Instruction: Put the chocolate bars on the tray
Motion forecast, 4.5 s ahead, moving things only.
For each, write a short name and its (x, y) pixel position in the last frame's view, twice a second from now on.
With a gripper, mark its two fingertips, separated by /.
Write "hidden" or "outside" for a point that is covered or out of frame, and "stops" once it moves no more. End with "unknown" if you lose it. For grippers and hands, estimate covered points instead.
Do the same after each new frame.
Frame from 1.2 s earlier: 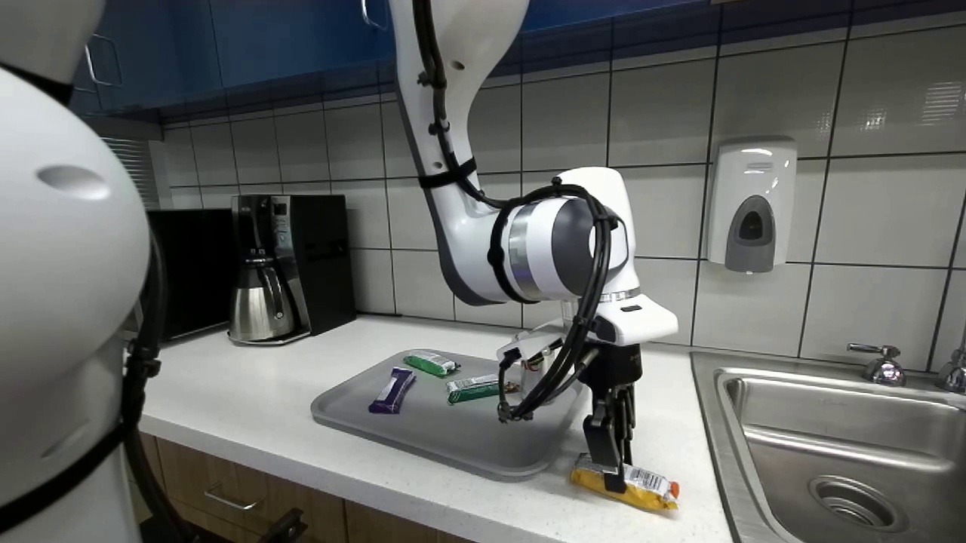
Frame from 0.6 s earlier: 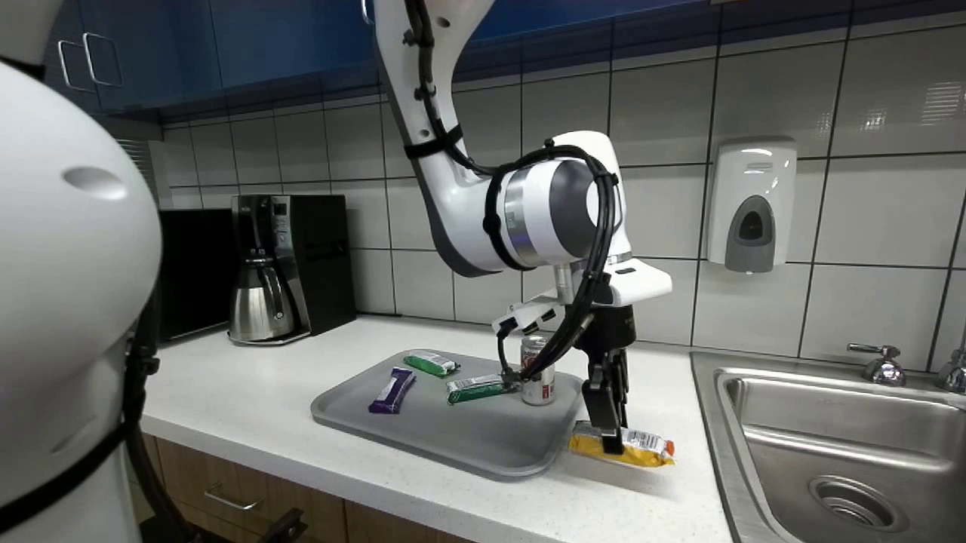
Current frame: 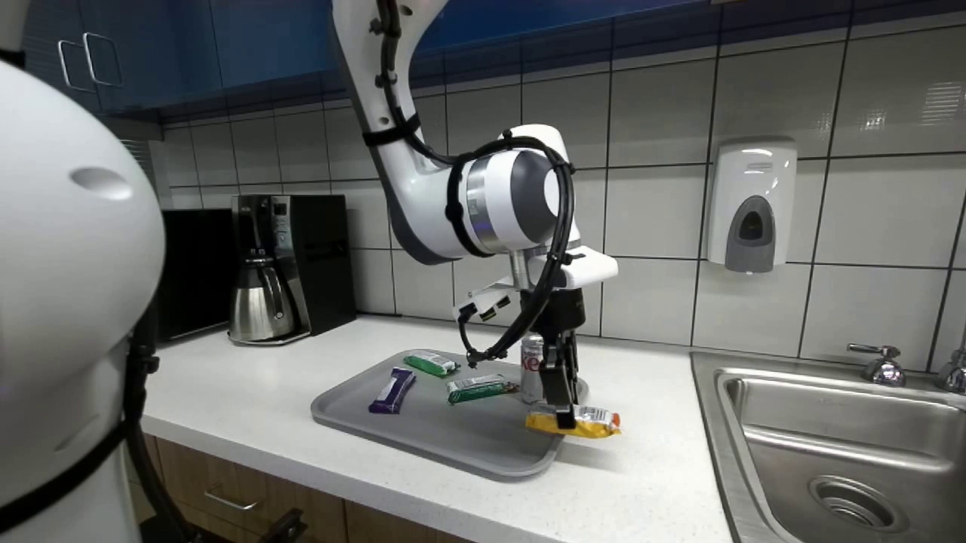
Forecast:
yellow chocolate bar: (574, 421) (544, 421) (515, 422) (495, 424) (494, 430) stops
gripper: (570, 427)/(571, 412) (527, 422)/(530, 408) (495, 424)/(499, 411) (490, 427)/(494, 414) (487, 429)/(494, 406) (485, 424)/(490, 395) (483, 406)/(475, 379) (473, 381)/(451, 360) (464, 369)/(430, 353) (462, 363)/(425, 349)

